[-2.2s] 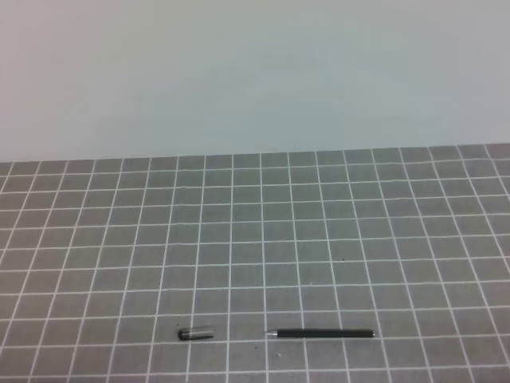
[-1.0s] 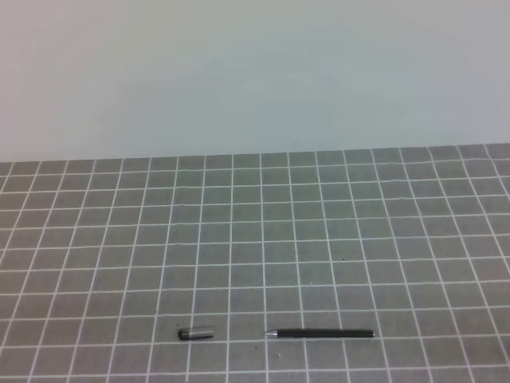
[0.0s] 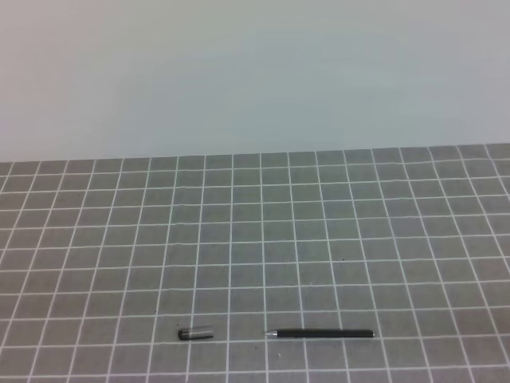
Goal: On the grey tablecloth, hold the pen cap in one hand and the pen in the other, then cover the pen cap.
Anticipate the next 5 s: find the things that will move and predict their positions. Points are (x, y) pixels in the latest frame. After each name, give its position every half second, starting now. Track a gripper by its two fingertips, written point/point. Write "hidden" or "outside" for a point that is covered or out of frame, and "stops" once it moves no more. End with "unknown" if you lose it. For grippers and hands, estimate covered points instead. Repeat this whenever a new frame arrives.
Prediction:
black pen: (320, 334) (320, 334) (320, 334) (320, 334) (320, 334) (320, 334) (320, 334) (320, 334) (317, 331) (303, 306) (316, 289)
right gripper: outside outside outside (465, 303)/(480, 316) (417, 318)/(447, 332) (380, 332)/(410, 348) (371, 334)/(395, 350) (365, 334)/(387, 348) (363, 330)/(379, 339) (351, 309)/(361, 317) (356, 299)/(363, 310)

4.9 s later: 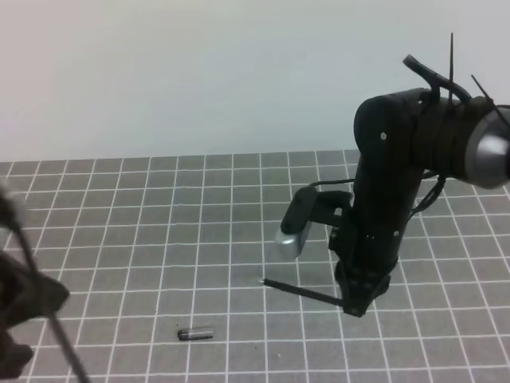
black pen: (309, 294) (341, 270) (352, 272) (372, 281) (387, 273) (387, 272) (386, 272) (375, 264) (365, 294) (346, 350) (304, 374)
translucent pen cap: (196, 334) (196, 334) (196, 334) (196, 334) (196, 333) (197, 329) (192, 332) (186, 271) (140, 240) (118, 266) (156, 328)
left gripper: (29, 355)/(65, 295) (107, 305)/(142, 289) (149, 312)/(168, 290) (159, 335)/(174, 318) (171, 347)/(186, 325) (175, 349)/(190, 327) (177, 338)/(185, 330) (169, 278)/(177, 271) (126, 245)/(132, 238) (105, 264)/(110, 257) (143, 320)/(149, 311)
right gripper: (351, 303)/(357, 314) (379, 283)/(387, 294) (388, 287)/(399, 298) (406, 295)/(420, 307) (422, 289)/(436, 301) (421, 288)/(434, 301) (420, 288)/(433, 301) (408, 285)/(417, 297) (404, 320)/(413, 333) (393, 374)/(404, 381) (356, 381)/(366, 381)

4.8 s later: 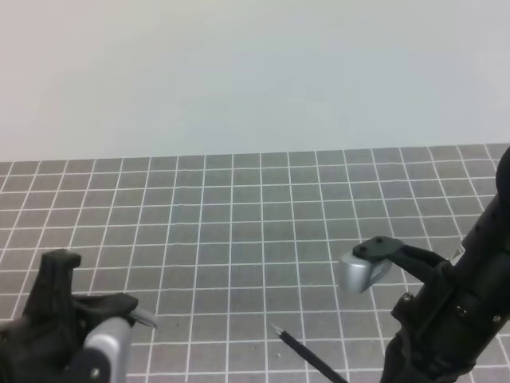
black pen: (325, 369) (273, 381) (257, 381) (247, 381) (242, 381) (237, 381) (228, 381) (226, 381) (224, 381) (221, 379) (221, 379)
translucent pen cap: (141, 317) (178, 344) (178, 344) (179, 344) (179, 342) (177, 339) (180, 347) (180, 350) (180, 352) (177, 346) (177, 345)
left gripper: (128, 308)/(134, 301) (166, 338)/(172, 326) (166, 338)/(173, 326) (167, 338)/(174, 326) (167, 336)/(174, 323) (165, 334)/(171, 321) (169, 342)/(175, 329) (169, 343)/(175, 331) (169, 345)/(175, 332) (164, 340)/(171, 327) (164, 340)/(170, 327)
right gripper: (376, 381)/(386, 381) (325, 381)/(335, 381) (310, 381)/(320, 381) (301, 381)/(311, 381) (296, 381)/(305, 381) (290, 381)/(300, 381) (280, 381)/(290, 381) (276, 381)/(286, 381) (272, 381)/(281, 381) (265, 381)/(274, 381) (264, 381)/(273, 381)

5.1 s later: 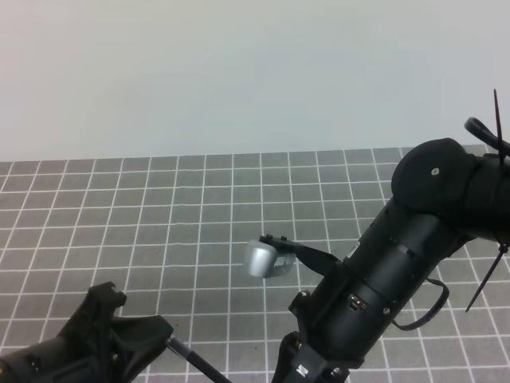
black pen: (221, 380) (220, 379) (232, 354) (263, 298) (283, 277) (296, 278) (300, 282) (291, 289) (283, 292) stops
translucent pen cap: (177, 346) (177, 345) (192, 321) (232, 263) (262, 242) (285, 245) (295, 249) (285, 254) (273, 257) stops
left gripper: (164, 340)/(171, 327) (164, 340)/(170, 327) (149, 338)/(156, 310) (112, 339)/(123, 272) (111, 341)/(116, 262) (134, 343)/(125, 270) (149, 345)/(132, 274) (150, 347)/(134, 274) (143, 360)/(138, 269) (76, 355)/(69, 224) (21, 373)/(28, 261)
right gripper: (264, 381)/(273, 381) (263, 381)/(273, 381) (270, 367)/(279, 369) (290, 325)/(298, 335) (299, 310)/(308, 321) (301, 313)/(310, 320) (300, 317)/(313, 323) (296, 324)/(316, 329) (310, 284)/(337, 296) (391, 204)/(425, 246) (466, 302)/(482, 331)

